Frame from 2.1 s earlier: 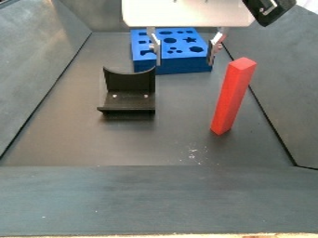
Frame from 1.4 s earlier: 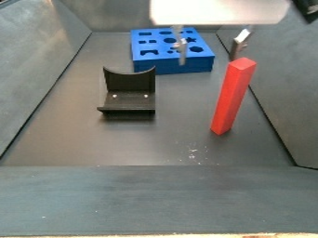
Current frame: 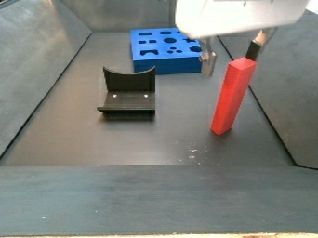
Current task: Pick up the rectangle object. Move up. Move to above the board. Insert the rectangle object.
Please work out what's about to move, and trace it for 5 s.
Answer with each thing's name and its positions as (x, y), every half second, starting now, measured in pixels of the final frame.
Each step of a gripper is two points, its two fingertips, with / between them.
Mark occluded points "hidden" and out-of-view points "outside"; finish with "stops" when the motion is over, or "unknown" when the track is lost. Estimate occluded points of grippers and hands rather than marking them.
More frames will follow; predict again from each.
gripper: (210, 76)/(247, 67) (226, 87)/(247, 80) (229, 85)/(244, 80) (229, 84)/(244, 79) (228, 86)/(243, 81) (228, 86)/(243, 80) (228, 86)/(243, 80) (228, 86)/(243, 80) (228, 86)/(243, 80) (228, 86)/(243, 80) (231, 82)/(246, 77)

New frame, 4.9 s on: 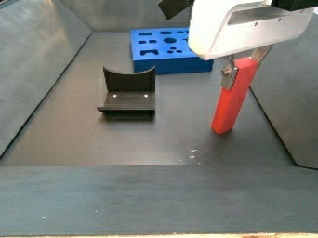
red rectangular block: (234, 96) (245, 77) (259, 53) (269, 35) (279, 17) (275, 8) (237, 3) (209, 0) hidden (170, 0) (155, 3)
gripper: (230, 84)/(245, 79) (240, 65)/(256, 59) (254, 36)/(271, 32) (272, 2)/outside outside outside outside outside outside outside outside

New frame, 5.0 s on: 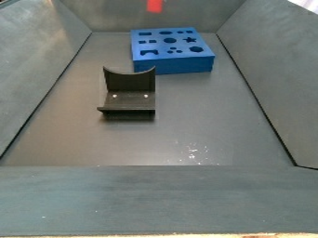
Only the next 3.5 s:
red rectangular block: (155, 3) (154, 6) (150, 8) (149, 10) (149, 12) (149, 13) (148, 15) (152, 18)
gripper: outside outside outside outside outside outside outside (148, 4)/(160, 6)

